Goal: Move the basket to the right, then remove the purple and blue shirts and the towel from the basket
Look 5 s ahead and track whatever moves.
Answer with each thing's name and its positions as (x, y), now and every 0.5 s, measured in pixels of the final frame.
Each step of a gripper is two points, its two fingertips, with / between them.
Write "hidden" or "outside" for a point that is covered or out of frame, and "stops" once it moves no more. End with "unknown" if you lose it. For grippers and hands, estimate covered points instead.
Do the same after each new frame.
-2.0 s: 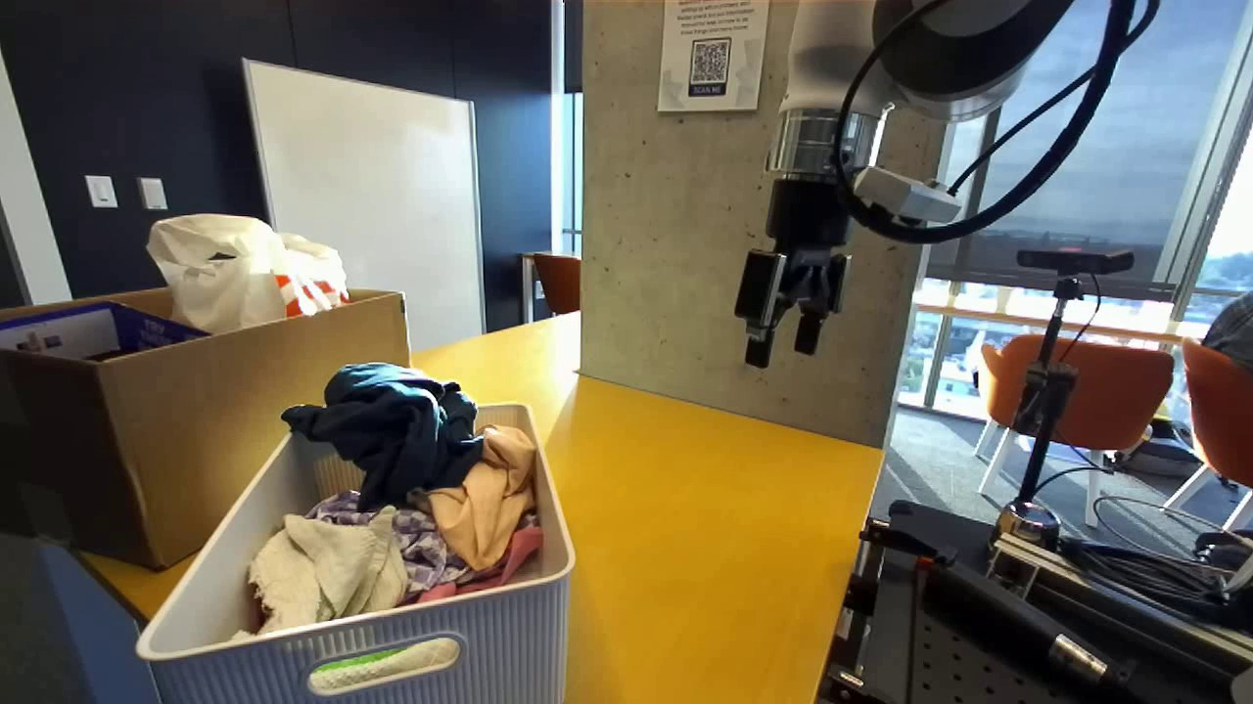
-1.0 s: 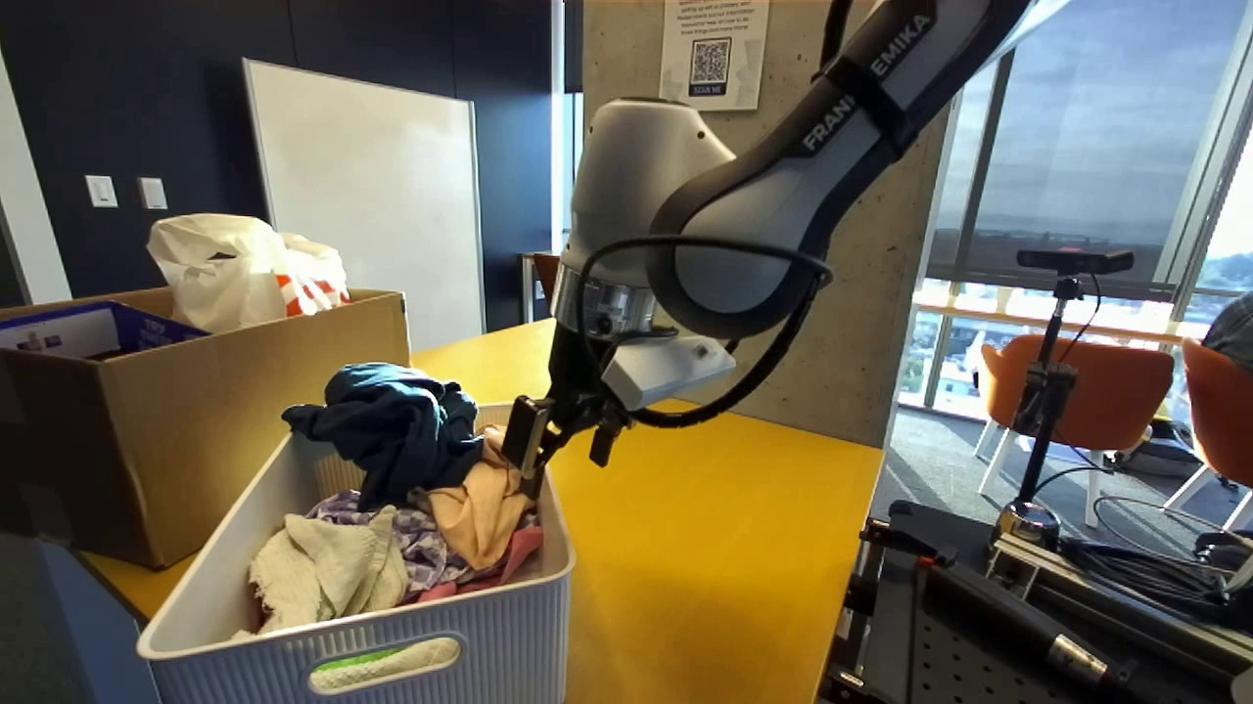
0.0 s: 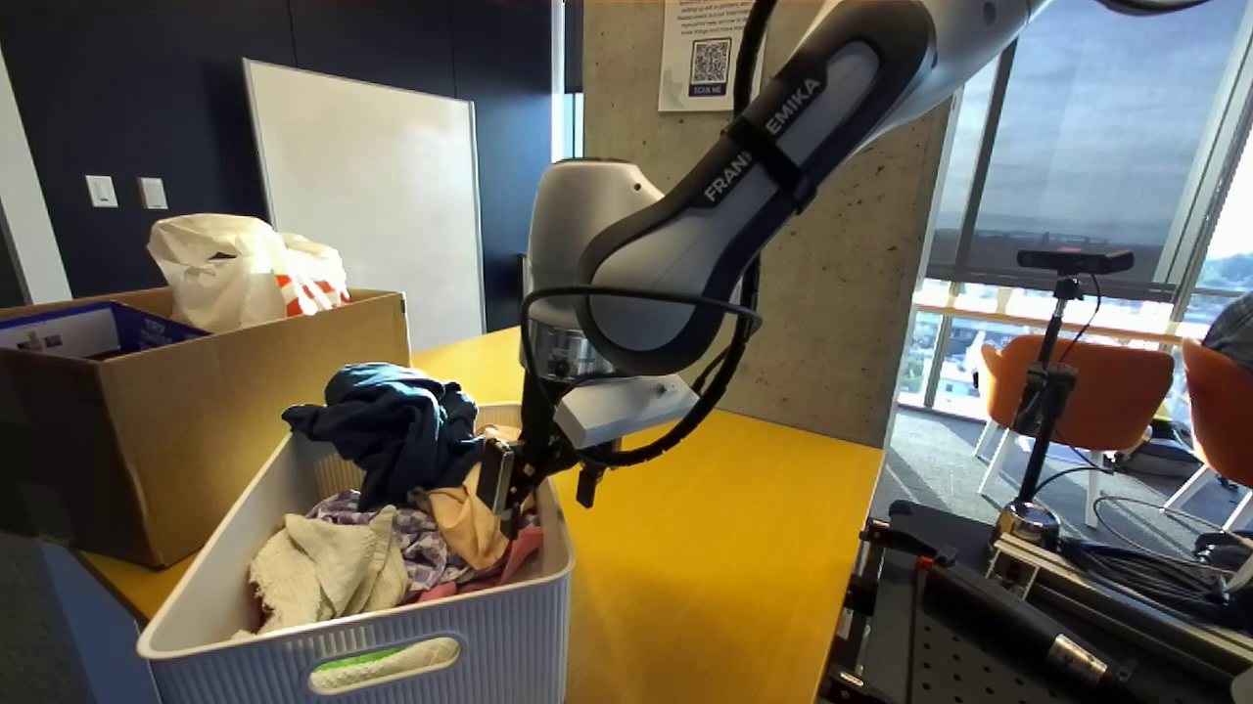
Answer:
white plastic basket: (368, 577) (392, 575) (456, 565) (494, 558) stops
purple patterned shirt: (397, 540) (403, 540) (433, 543) (454, 546) (456, 546) (456, 546) (456, 548) (456, 548) (456, 541) stops
beige towel: (329, 573) (341, 574) (395, 581) (431, 585) stops
peach cloth: (480, 499) (488, 494) (510, 488) (522, 485) stops
gripper: (580, 503)/(511, 532) (628, 519)/(560, 546) (705, 512)/(635, 535) (735, 463)/(669, 484) (645, 377)/(575, 396) (557, 481)/(493, 521) (489, 533)/(435, 593) (453, 537)/(429, 564) (427, 527)/(427, 528) (441, 404)/(440, 404) (542, 292)/(541, 292)

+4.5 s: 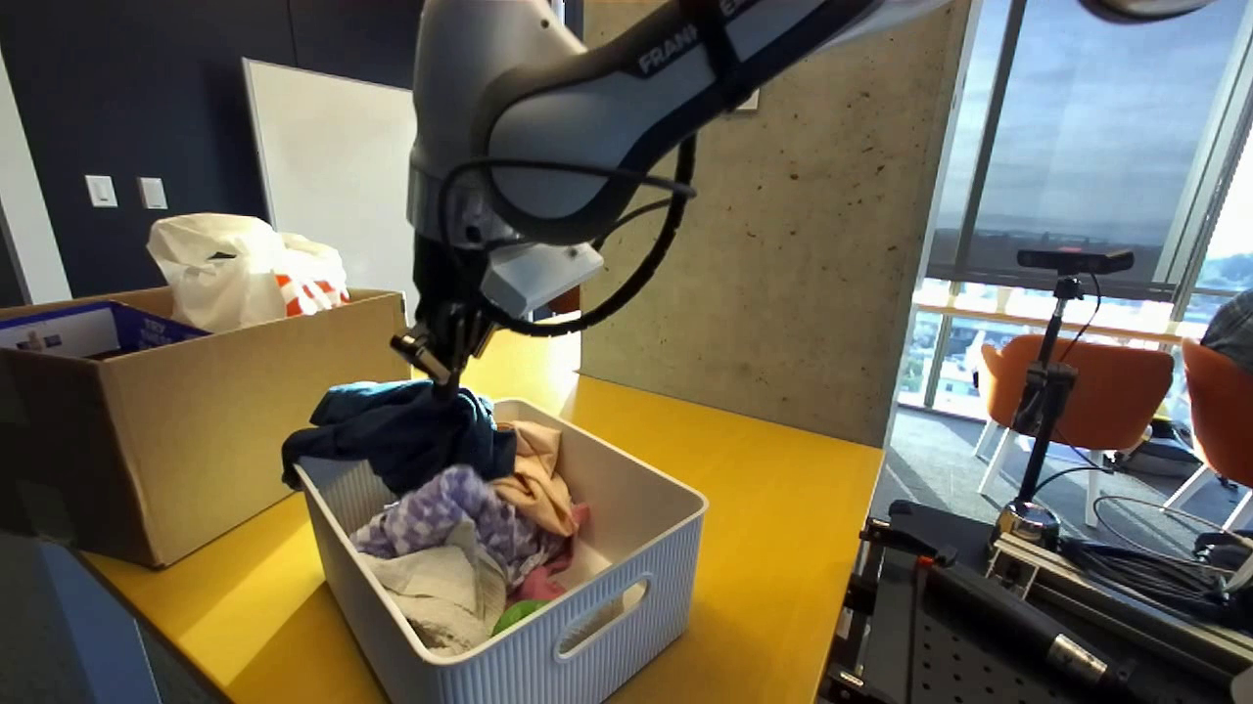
purple patterned shirt: (452, 522) (452, 533) (452, 534) (452, 534) (452, 535) (452, 537) (452, 540) (453, 536) (454, 525) (456, 514) (467, 475)
beige towel: (435, 589) (435, 590) (435, 591) (435, 591) (435, 591) (435, 591) (436, 591) (434, 584) (427, 570) (421, 556) (438, 514)
gripper: (445, 396)/(445, 396) (549, 288)/(548, 289) (583, 363)/(583, 363) (505, 447)/(499, 452) (480, 460)/(445, 490) (476, 474)/(428, 521) (455, 504)/(407, 559) (467, 513)/(421, 567) (464, 539)/(443, 566) (444, 508)/(441, 511) (429, 379)/(426, 381)

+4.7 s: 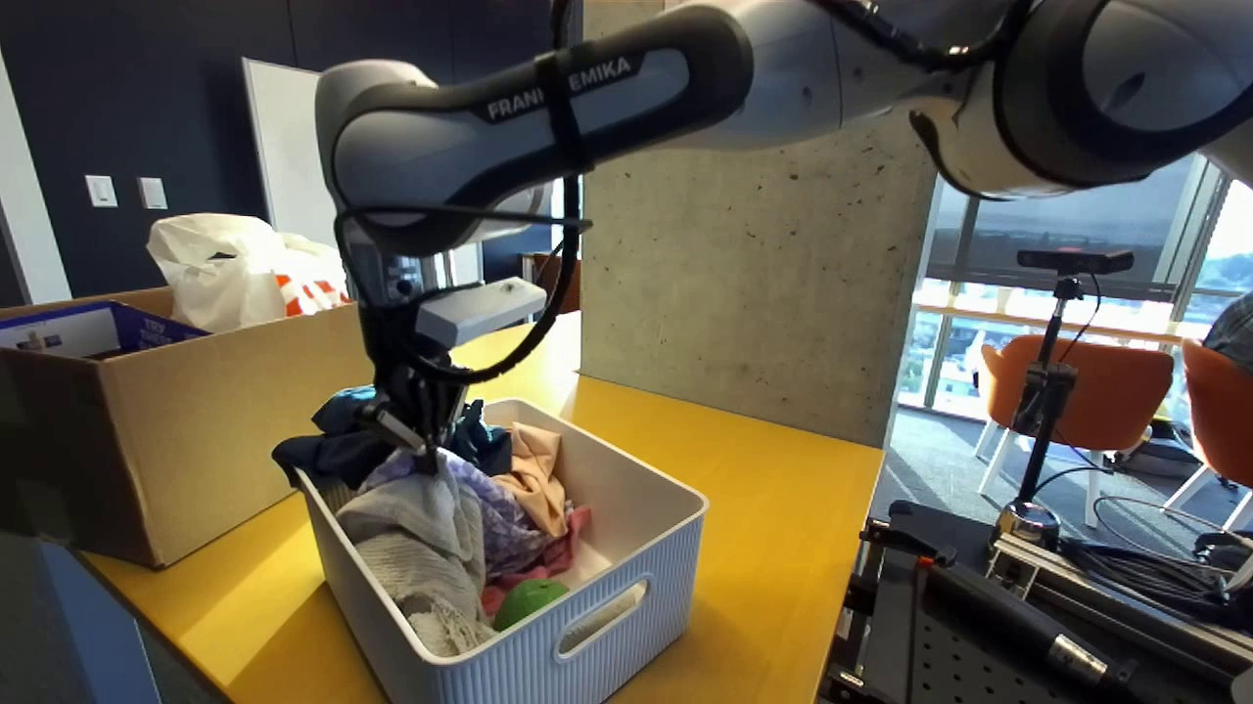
dark blue shirt: (392, 442) (421, 407) (450, 372) (536, 372) (639, 356) (722, 361) (790, 396) (756, 460) (744, 474) stops
purple patterned shirt: (456, 510) (473, 457) (489, 403) (574, 396) (652, 372) (704, 361) (746, 377) (715, 445) (700, 465) (692, 471) (686, 472)
beige towel: (419, 551) (447, 495) (476, 438) (564, 416) (631, 384) (674, 374) (712, 386) (672, 433) (659, 452) (656, 462) (655, 469)
peach cloth: (523, 483) (519, 486) (515, 489) (510, 496) (511, 504) stops
gripper: (434, 466)/(432, 468) (435, 342)/(432, 343) (494, 236)/(491, 236) (610, 213)/(607, 214) (692, 218)/(690, 218) (779, 190)/(777, 190) (766, 250)/(764, 249) (704, 361)/(702, 361) (705, 430)/(699, 431) (745, 407)/(711, 409) (805, 389)/(754, 389)

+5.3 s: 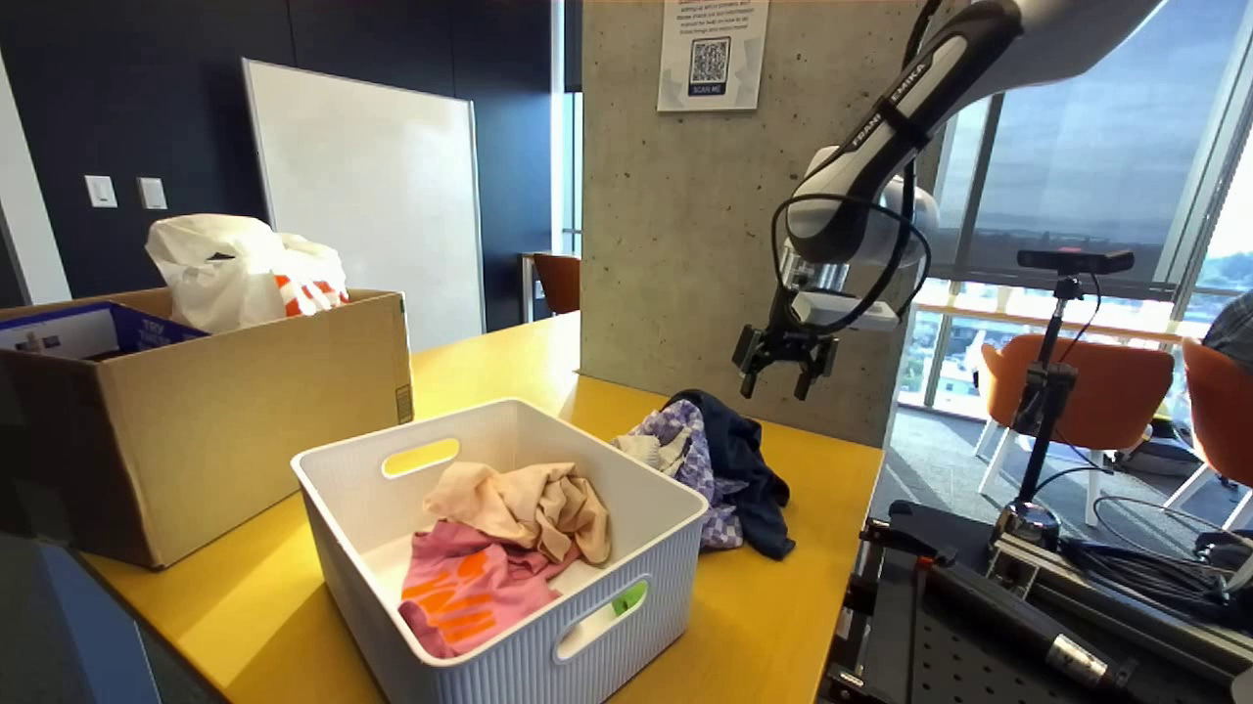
dark blue shirt: (736, 471) (736, 477) (734, 475) (731, 468) (723, 431) (648, 382) (665, 360) (747, 435) (764, 452) stops
gripper: (797, 399)/(748, 397) (734, 423)/(686, 425) (699, 445)/(676, 447) (702, 423)/(697, 423) (710, 345)/(706, 345) (628, 269)/(623, 269) (656, 246)/(652, 246) (757, 235)/(737, 235) (731, 258)/(684, 262) (744, 299)/(688, 307) (745, 376)/(690, 388)

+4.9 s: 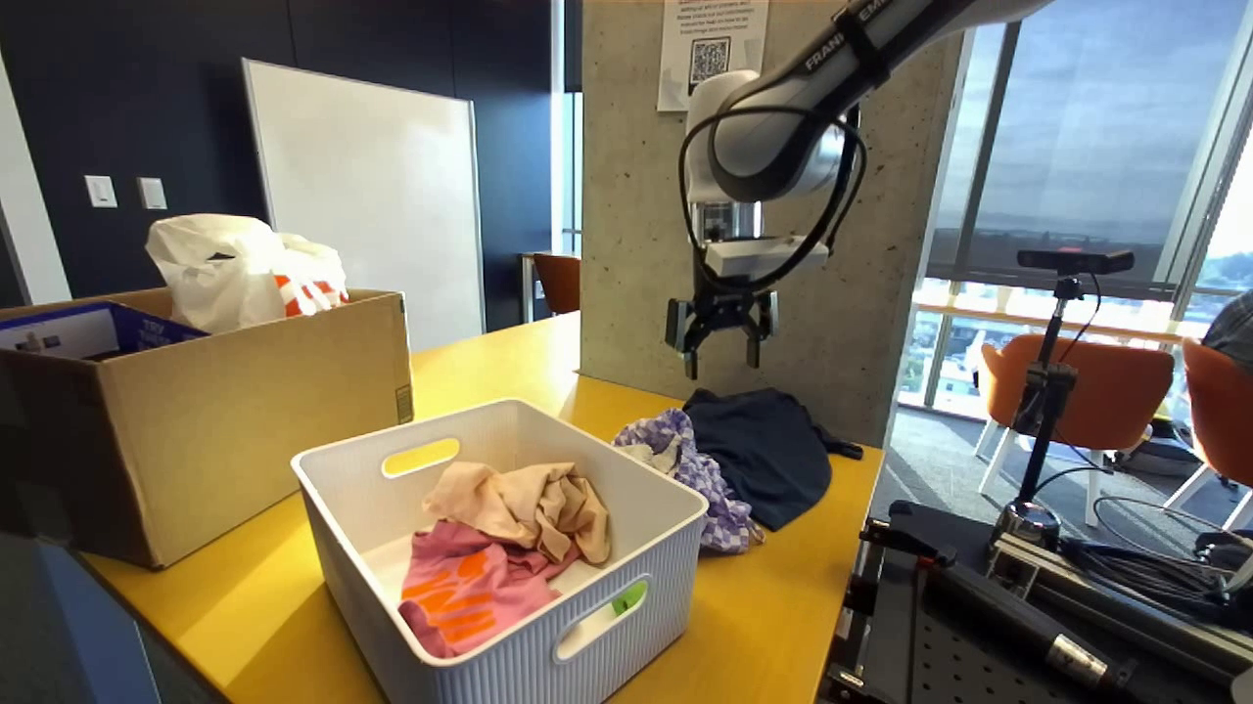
purple patterned shirt: (687, 481) (687, 481) (687, 483) (668, 457) (649, 431) (625, 404) (635, 370) (694, 366) (699, 373) (689, 381) (679, 390)
beige towel: (654, 477) (654, 477) (654, 477) (662, 486) (669, 495) (677, 506) (679, 508) (686, 508) stops
gripper: (750, 367)/(694, 378) (720, 413)/(668, 428) (689, 429)/(656, 439) (672, 428)/(669, 428) (644, 353)/(643, 353) (565, 296)/(564, 296) (619, 235)/(618, 235) (712, 210)/(711, 210) (722, 235)/(721, 236) (690, 262)/(689, 262) (665, 277)/(665, 278)

